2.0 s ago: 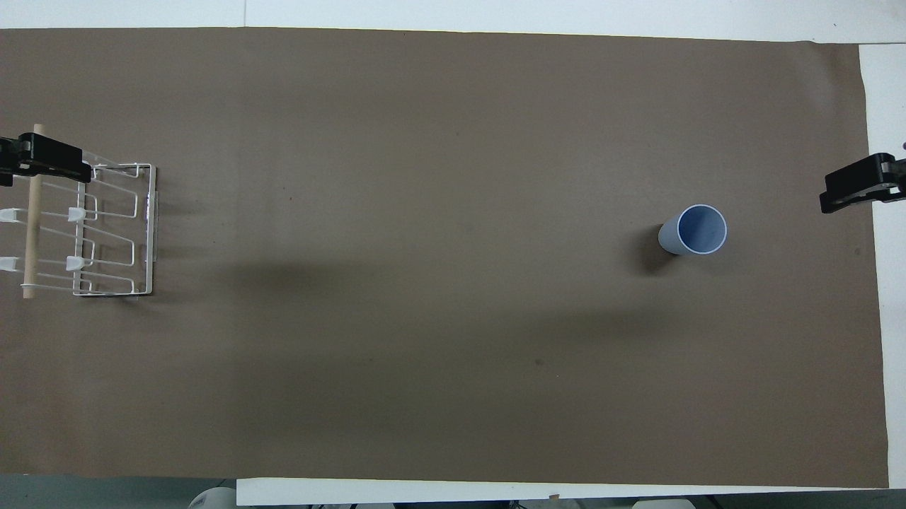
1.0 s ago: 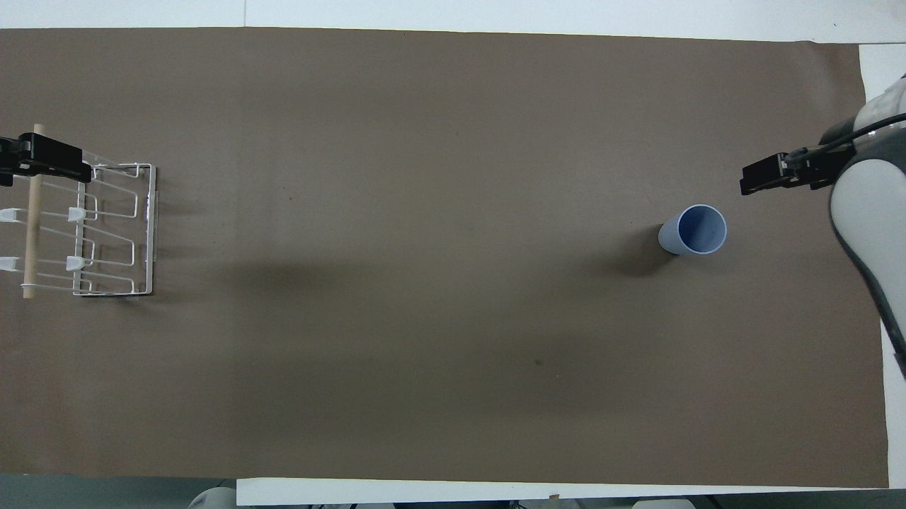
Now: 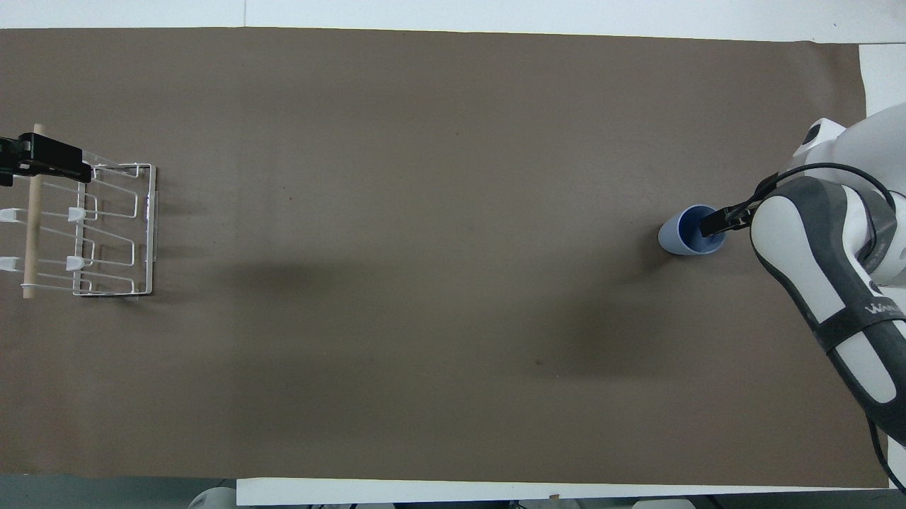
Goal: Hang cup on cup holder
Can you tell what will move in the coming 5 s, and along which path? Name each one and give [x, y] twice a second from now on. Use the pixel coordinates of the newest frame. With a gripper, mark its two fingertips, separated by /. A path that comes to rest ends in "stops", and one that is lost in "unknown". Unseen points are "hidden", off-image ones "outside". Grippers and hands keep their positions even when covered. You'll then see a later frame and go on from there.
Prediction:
blue plastic cup: [694, 230] [694, 230] [691, 230] [600, 215] [445, 222] [370, 226] stops
robot's left gripper: [81, 173]/[7, 176] [81, 173]/[7, 176] [81, 173]/[8, 177] [81, 182]/[7, 185] [72, 186]/outside [189, 188]/[131, 232] [282, 161]/[260, 231] [332, 184]/[321, 257] [339, 186]/[337, 258] [360, 193]/[360, 263] [368, 201]/[368, 259]
robot's right gripper: [750, 220]/[704, 231] [731, 229]/[705, 236] [713, 230]/[710, 230] [617, 217]/[615, 217] [468, 234]/[466, 232] [390, 248]/[388, 246] stops

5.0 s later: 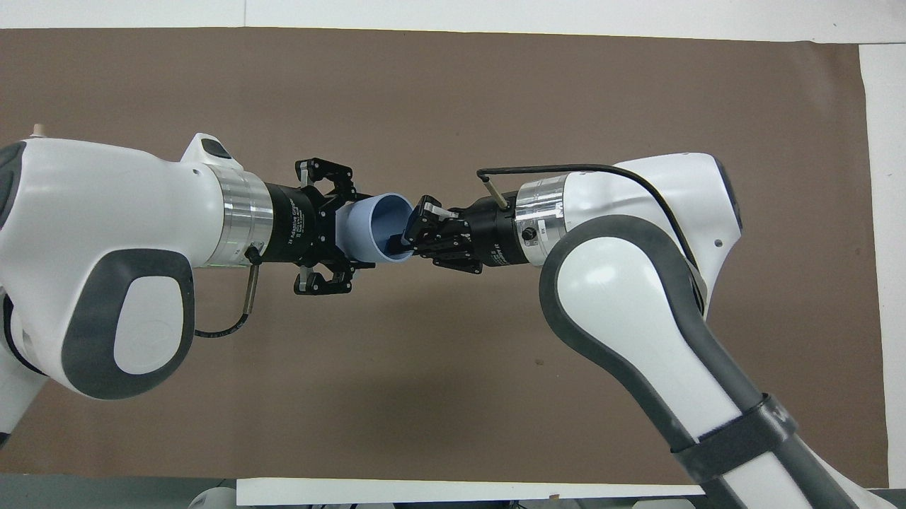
blue plastic cup: [369, 229] [368, 226] [296, 224] [143, 177] [17, 120] [30, 104] [41, 111] [43, 123] [50, 136] [51, 136] hidden
robot's left gripper: [368, 201]/[368, 259] [365, 200]/[366, 258] [286, 196]/[283, 250] [124, 141]/[109, 196] [28, 93]/outside [49, 91]/[3, 126] [60, 98]/[19, 134] [60, 108]/[22, 145] [67, 120]/[32, 157] [73, 118]/[31, 162] [74, 119]/[30, 166]
robot's right gripper: [394, 249]/[391, 246] [429, 244]/[400, 222] [649, 227]/[596, 207] [823, 223]/[744, 218] outside/[816, 211] stops

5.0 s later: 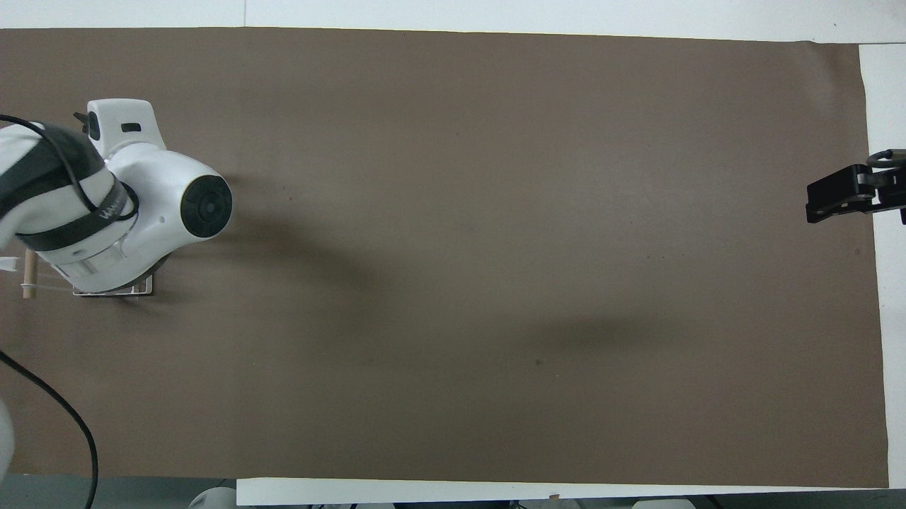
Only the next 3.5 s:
robot's left gripper: [73, 118]/[29, 165] [96, 113]/[50, 162] [122, 142]/[66, 185] [113, 193]/[38, 200] [74, 168]/outside [64, 162]/outside stops

